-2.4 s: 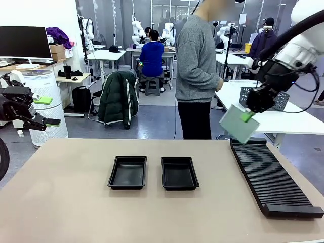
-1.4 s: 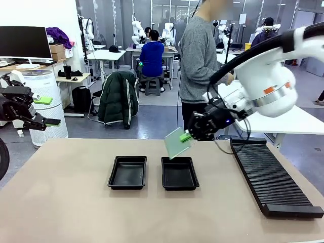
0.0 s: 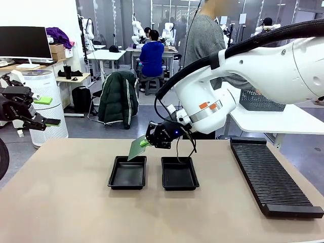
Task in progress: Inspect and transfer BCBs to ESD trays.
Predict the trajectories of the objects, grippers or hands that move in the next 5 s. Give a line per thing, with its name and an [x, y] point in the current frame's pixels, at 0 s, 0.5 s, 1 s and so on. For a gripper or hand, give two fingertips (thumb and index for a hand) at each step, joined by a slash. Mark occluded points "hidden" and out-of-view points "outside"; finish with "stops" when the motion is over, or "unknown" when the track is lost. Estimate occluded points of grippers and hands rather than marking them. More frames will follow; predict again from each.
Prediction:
green circuit board: [137, 148] [135, 151] [134, 155] [130, 159] [126, 164] [125, 168] [124, 171] [126, 172] [129, 175] stops
robot's right gripper: [142, 145]/[141, 145] [142, 145]/[142, 144] [139, 150]/[139, 150] [134, 157]/[133, 157] [130, 161]/[130, 161] [130, 164]/[129, 164] [129, 168]/[128, 167] [134, 172]/[125, 164] [140, 171]/[123, 160] [146, 160]/[126, 151] [153, 151]/[131, 145]

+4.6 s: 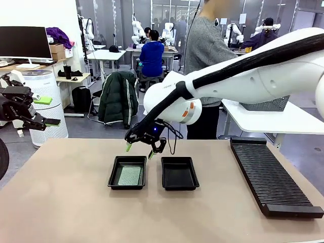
robot's left gripper: [51, 102]/[59, 122] [51, 102]/[59, 122] [51, 102]/[59, 122] [51, 102]/[59, 122] [51, 102]/[59, 122] [51, 102]/[59, 122] [51, 102]/[59, 122] [70, 104]/[70, 122] [95, 112]/[84, 126] [112, 127]/[94, 136] [121, 143]/[100, 149]
robot's right gripper: [148, 158]/[128, 150] [154, 150]/[132, 144] [155, 150]/[133, 143] [155, 150]/[133, 143] [155, 150]/[133, 143] [155, 150]/[133, 143] [155, 150]/[133, 143] [160, 144]/[138, 136] [167, 145]/[147, 134] [177, 145]/[158, 132] [183, 146]/[166, 132]

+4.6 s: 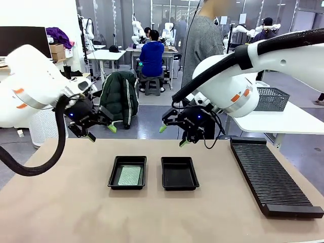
green circuit board: hidden hidden hidden hidden hidden hidden hidden hidden [259, 130] [258, 151] [258, 153]
hand on the left: outside outside outside outside outside outside outside [186, 107]/[185, 110] [186, 108]/[184, 112] [181, 107]/[178, 112] [180, 108]/[178, 112]
hand on the right: outside outside outside outside outside outside outside outside [265, 122]/[264, 125] [264, 143]/[263, 147] [264, 146]/[266, 150]
robot's left gripper: [114, 130]/[95, 139] [122, 145]/[101, 151] [124, 155]/[102, 158] [124, 159]/[102, 161] [121, 162]/[100, 163] [120, 168]/[99, 167] [120, 170]/[102, 170] [118, 173]/[106, 172] [115, 173]/[109, 173] [113, 173]/[112, 173] [114, 173]/[113, 173]
robot's right gripper: [179, 145]/[160, 132] [184, 146]/[167, 133] stops

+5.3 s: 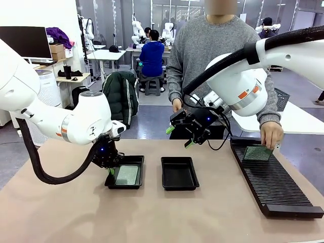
green circuit board: [127, 175] [112, 176] [96, 177] [81, 178] [68, 178] [60, 178] stops
black plastic tray: [125, 172] [108, 173] [92, 173] [75, 174] [62, 174] [54, 174] stops
hand on the left: [180, 108]/[178, 112] [176, 116]/[173, 120] [171, 124]/[168, 128] [166, 133]/[164, 136] outside outside outside outside outside outside outside
hand on the right: [263, 144]/[268, 148] [248, 136]/[254, 140] [233, 127]/[239, 132] [218, 119]/[225, 125] outside outside outside outside outside outside outside
robot's left gripper: [112, 173]/[111, 173] [99, 174]/[98, 174] [84, 173]/[83, 173] [63, 173]/[62, 173] [45, 172]/[45, 172] [41, 174]/[40, 174] [41, 174]/[40, 174] [49, 171]/[33, 173] [49, 166]/[29, 169] [46, 151]/[22, 153] [43, 135]/[18, 135]

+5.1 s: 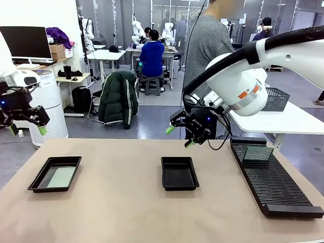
hand on the left: outside outside [269, 83]/[270, 89] outside outside outside outside outside outside [250, 63]/[254, 70] [250, 62]/[254, 69]
robot's left gripper: [43, 134]/[18, 134] [43, 134]/[18, 133] [43, 134]/[18, 133] [43, 134]/[18, 133] [43, 134]/[18, 133] [43, 134]/[18, 133] [51, 131]/[27, 132] [59, 125]/[35, 128] [62, 125]/[39, 127] [74, 124]/[51, 126] [89, 125]/[67, 129]
robot's right gripper: [185, 146]/[168, 133] [185, 146]/[168, 133] [185, 146]/[168, 133] [185, 146]/[168, 133] [185, 146]/[168, 133] [185, 146]/[168, 133] [195, 138]/[177, 126] [213, 131]/[193, 121] [229, 125]/[209, 116] [258, 120]/[238, 118] [274, 112]/[261, 118]

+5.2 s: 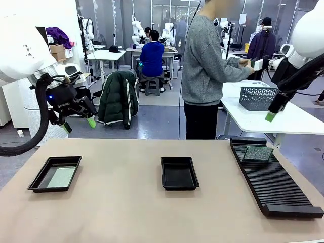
hand on the left: [250, 62]/[254, 68] [260, 72]/[263, 76] [262, 74]/[265, 77] [257, 71]/[259, 74] [249, 67]/[252, 71] [239, 66]/[242, 70] [234, 71]/[237, 77] [229, 81]/[233, 89] [229, 79]/[233, 87] [227, 72]/[231, 78] [221, 59]/[225, 63]
hand on the right: [249, 60]/[252, 59] [244, 68]/[247, 75] outside outside [242, 63]/[243, 68] [239, 63]/[240, 67] [242, 72]/[245, 74] [248, 85]/[252, 86] [248, 83]/[253, 83] [243, 80]/[248, 79] [227, 77]/[230, 79]
robot's left gripper: [93, 126]/[71, 131] [103, 129]/[80, 134] stops
robot's right gripper: [278, 110]/[268, 120] [283, 109]/[291, 123] [286, 108]/[300, 123] [286, 108]/[300, 123] [278, 116]/[290, 131] [269, 128]/[280, 143] [269, 136]/[278, 151] [266, 142]/[274, 157] [263, 145]/[270, 159] [262, 146]/[268, 159] [261, 145]/[266, 156]

